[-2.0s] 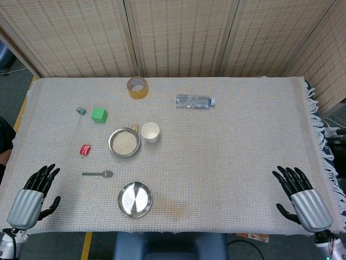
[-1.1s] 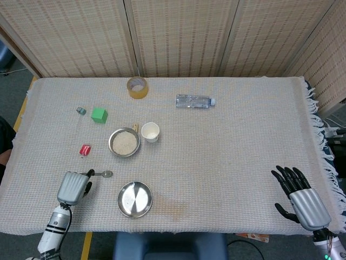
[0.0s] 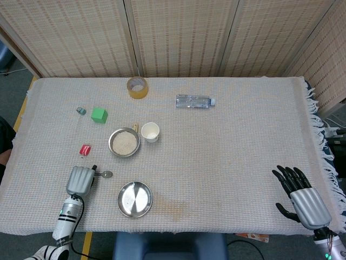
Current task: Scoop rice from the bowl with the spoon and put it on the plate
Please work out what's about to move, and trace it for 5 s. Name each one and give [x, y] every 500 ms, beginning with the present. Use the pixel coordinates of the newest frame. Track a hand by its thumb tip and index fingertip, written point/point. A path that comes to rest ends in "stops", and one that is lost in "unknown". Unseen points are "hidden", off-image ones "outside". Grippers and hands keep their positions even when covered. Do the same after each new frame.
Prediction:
metal spoon: [98, 174] [97, 174] [94, 174] [92, 166] [96, 152] [100, 139] [104, 135] [108, 137] [111, 139] [114, 141] [116, 143]
left robot hand: [94, 176]/[96, 167] [93, 175]/[95, 167] [90, 174]/[92, 166] [89, 165]/[91, 157] [92, 150]/[97, 143] [92, 135]/[103, 131] [96, 130]/[109, 128] [102, 132]/[115, 130] [105, 134]/[118, 133] [108, 137]/[121, 136] [110, 138]/[123, 137]

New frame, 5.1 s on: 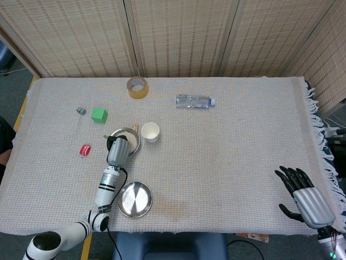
metal spoon: [117, 143] [114, 142] [110, 142] [108, 137] [118, 132] [126, 128] [131, 126] [140, 125] stops
left robot hand: [110, 138]/[124, 137] [105, 136]/[119, 135] [101, 135]/[114, 133] [98, 132]/[110, 127] [108, 126]/[120, 123] [117, 122]/[129, 119] [121, 119]/[134, 116] [130, 118]/[144, 117] [136, 119]/[150, 118] [138, 121]/[151, 120] [137, 122]/[149, 121]
right robot hand: [279, 205]/[275, 171] [279, 205]/[275, 171] [279, 205]/[274, 171] [279, 205]/[274, 171] [280, 203]/[275, 170] [282, 201]/[278, 167] [283, 199]/[280, 166] [284, 199]/[282, 165] [284, 200]/[281, 166] stops

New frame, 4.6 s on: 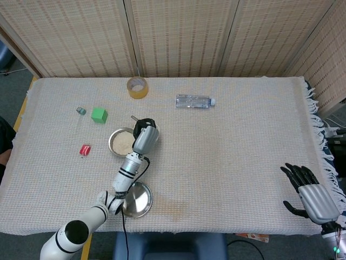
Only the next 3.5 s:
metal spoon: [144, 126] [141, 126] [138, 125] [133, 123] [122, 153] [114, 186] [123, 198] [129, 200]
left robot hand: [139, 121]/[151, 121] [136, 122]/[148, 121] [132, 121]/[145, 120] [124, 118]/[139, 117] [114, 148]/[126, 145] [111, 183]/[119, 178] [122, 195]/[130, 190] [127, 200]/[136, 187]
right robot hand: [284, 201]/[281, 167] [283, 202]/[280, 168] [283, 203]/[279, 169] [283, 204]/[279, 170] [280, 205]/[275, 172] [278, 208]/[273, 174] stops

